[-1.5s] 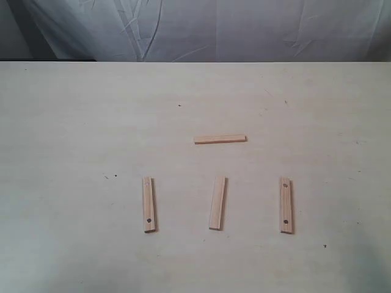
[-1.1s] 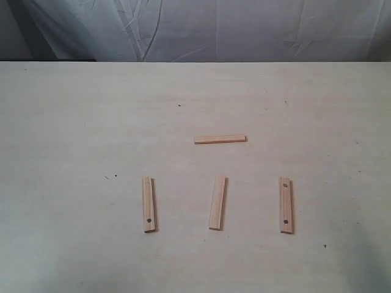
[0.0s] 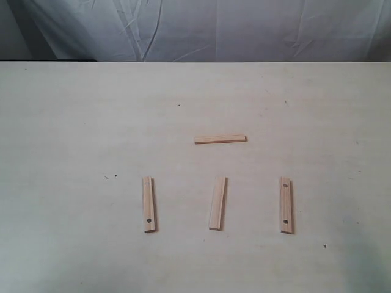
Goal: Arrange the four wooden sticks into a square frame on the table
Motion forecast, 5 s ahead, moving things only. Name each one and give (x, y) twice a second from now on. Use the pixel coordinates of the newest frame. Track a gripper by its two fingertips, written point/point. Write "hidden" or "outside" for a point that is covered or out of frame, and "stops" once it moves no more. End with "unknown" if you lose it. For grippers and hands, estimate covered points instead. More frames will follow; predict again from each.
robot's right gripper: outside outside outside outside (382, 133)/(382, 133) (247, 167)/(247, 167) (202, 184)/(202, 184) (213, 187)/(223, 189) (209, 201)/(235, 205) (214, 207)/(221, 208) (204, 209)/(233, 211)

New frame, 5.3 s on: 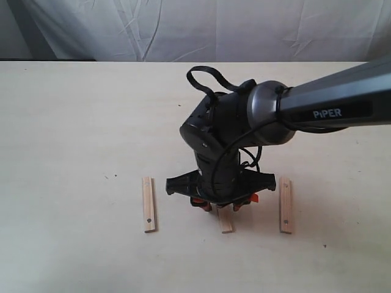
plain wooden stick: (221, 205) (222, 205) (224, 206) (225, 206) (224, 206) (213, 179) (201, 150) (202, 153) stops
robot's right gripper: (208, 207)/(236, 206) (222, 207)/(222, 207) (210, 201)/(234, 199) (207, 201)/(232, 199) (211, 205)/(235, 203) (194, 174)/(206, 174) (195, 154)/(206, 155) (194, 153)/(210, 153) (208, 147)/(227, 145) (263, 176)/(284, 175) (265, 201)/(294, 204)

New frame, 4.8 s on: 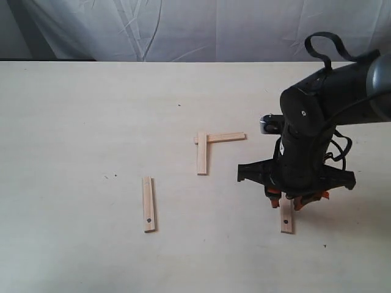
wooden stick with two dots: (286, 205) (285, 205) (283, 205) (265, 177) (239, 151) (242, 154) stops
robot's right gripper: (274, 204)/(297, 205) (270, 200)/(299, 203) (277, 207)/(290, 208) (255, 159)/(267, 159) (234, 154)/(245, 153) (232, 156)/(250, 155) (229, 147)/(242, 146) (274, 148)/(274, 148) (316, 136)/(316, 136) (333, 122)/(333, 122) (329, 112)/(329, 112)

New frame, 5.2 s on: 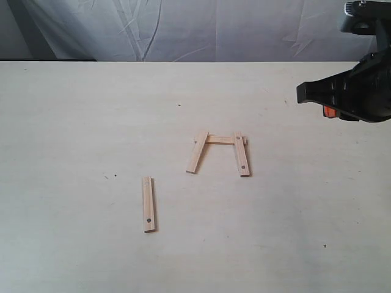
wooden stick with two dots: (148, 204) (148, 204) (148, 204) (148, 204) (148, 204) (148, 204) (147, 204) (145, 205) (144, 205) (144, 205) (174, 160)
robot's left gripper: outside outside (62, 135)/(62, 135) (156, 183)/(155, 184) (156, 183)/(136, 197) (157, 193)/(135, 203) (157, 195)/(135, 205) (160, 185)/(138, 197) (160, 197)/(138, 207) (152, 203)/(139, 209) (174, 149)/(169, 161)
robot's right gripper: (328, 111)/(328, 111) (325, 104)/(326, 104) (322, 105)/(323, 105) (318, 101)/(319, 101) (313, 109)/(313, 109) (311, 108)/(312, 108) (309, 107)/(309, 107) (308, 106)/(309, 106) (308, 106)/(309, 106) (308, 105)/(308, 105) (316, 100)/(316, 100)

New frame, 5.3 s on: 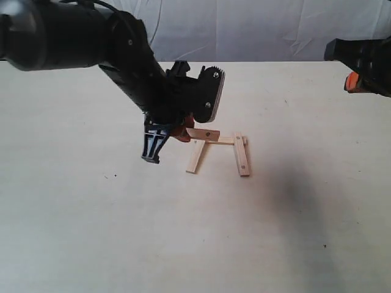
wooden stick with two dots: (242, 154) (242, 154) (238, 156) (238, 157) (237, 157) (235, 156) stops
wooden stick with two dots: (192, 132) (225, 157) (221, 157) (218, 148) (215, 151) (213, 156) (212, 159) stops
robot's left gripper: (190, 130)/(186, 142) (225, 155)/(222, 165) (222, 156)/(219, 166) (217, 144)/(214, 155) (216, 155)/(212, 166) (214, 153)/(210, 164) (213, 153)/(206, 167) (196, 133)/(196, 141) (124, 114)/(124, 114) (47, 91)/(47, 91) outside
robot's right gripper: (348, 86)/(348, 86) (347, 87)/(347, 87) (347, 87)/(347, 87) (347, 87)/(347, 87) (347, 86)/(347, 86) (347, 86)/(347, 86) (347, 86)/(347, 86) (347, 86)/(347, 86) (328, 99)/(328, 99) (353, 103)/(353, 103) outside

